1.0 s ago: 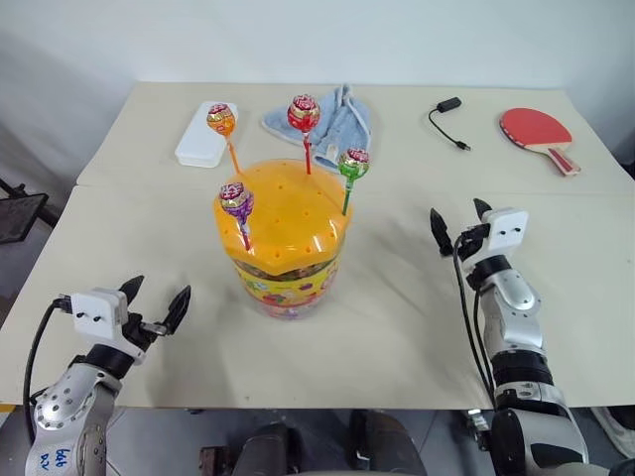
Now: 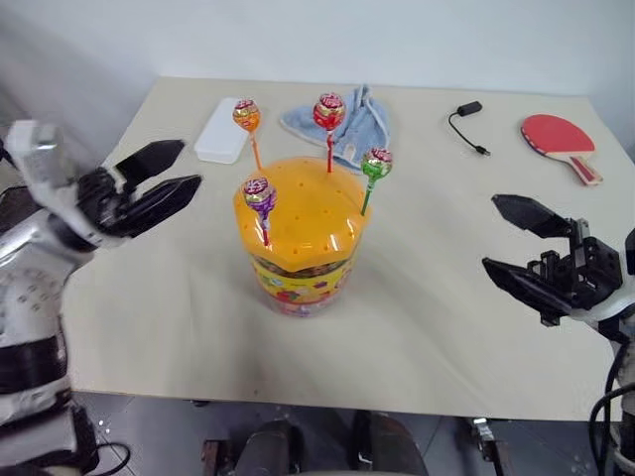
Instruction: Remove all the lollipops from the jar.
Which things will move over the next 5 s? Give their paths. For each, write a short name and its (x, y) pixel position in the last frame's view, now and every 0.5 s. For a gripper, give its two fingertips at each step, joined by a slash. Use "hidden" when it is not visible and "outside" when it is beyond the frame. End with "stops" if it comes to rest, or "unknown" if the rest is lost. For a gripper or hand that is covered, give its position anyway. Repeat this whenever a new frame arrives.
orange lollipop: (250, 128) (255, 129) (229, 95) (94, 254) (110, 295) (106, 283) (108, 289) (113, 283) (110, 284) (103, 288) (103, 289)
purple lollipop: (261, 205) (262, 206) (265, 211) (261, 210) (257, 210) (251, 211) (265, 206) (259, 200) (205, 196) (78, 310) (103, 337)
left gripper: (185, 142)/(201, 177) (271, 132)/(281, 157) (250, 108)/(254, 111) (107, 258)/(110, 261) (108, 301)/(121, 307) (109, 275)/(135, 298) (244, 213)/(241, 267) (276, 214)/(275, 245) (222, 216)/(227, 221) (88, 317)/(91, 321) (97, 331)/(105, 342)
right gripper: (492, 197)/(482, 260) (493, 207)/(480, 272) (504, 202)/(492, 263) (467, 225)/(462, 302) (469, 243)/(467, 314) (505, 235)/(498, 302) (536, 240)/(524, 305) (520, 234)/(504, 301) (497, 219)/(482, 288) (472, 228)/(464, 296) (472, 233)/(464, 293)

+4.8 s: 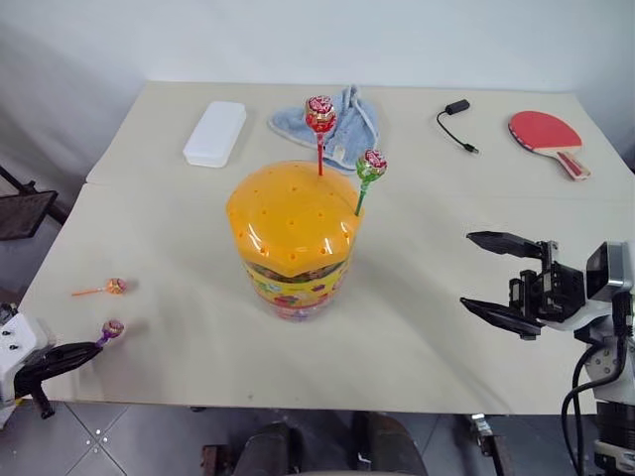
green lollipop: (368, 176) (366, 177) (363, 177) (363, 174) (477, 147) (506, 178) (505, 225) (505, 272) (498, 271) (500, 272) (503, 272)
red lollipop: (319, 127) (317, 127) (312, 128) (313, 126) (322, 125) (323, 125) (321, 125) (319, 125) (310, 119) (470, 117) (520, 172)
left gripper: (100, 344)/(103, 348) (91, 311)/(107, 333) (140, 226)/(154, 266) (150, 226)/(162, 266) (168, 211)/(180, 262) (167, 211)/(179, 262) (159, 216)/(172, 266) (152, 222)/(165, 269) (150, 219)/(166, 266) (192, 241)/(198, 301) (194, 242)/(202, 300)
right gripper: (466, 235)/(459, 298) (481, 231)/(470, 286) (398, 185)/(387, 232) (350, 188)/(345, 205) (454, 166)/(452, 171) (439, 153)/(435, 168) (385, 145)/(378, 173) (331, 137)/(321, 178) (305, 138)/(301, 153) (460, 136)/(458, 141) (523, 163)/(509, 175)

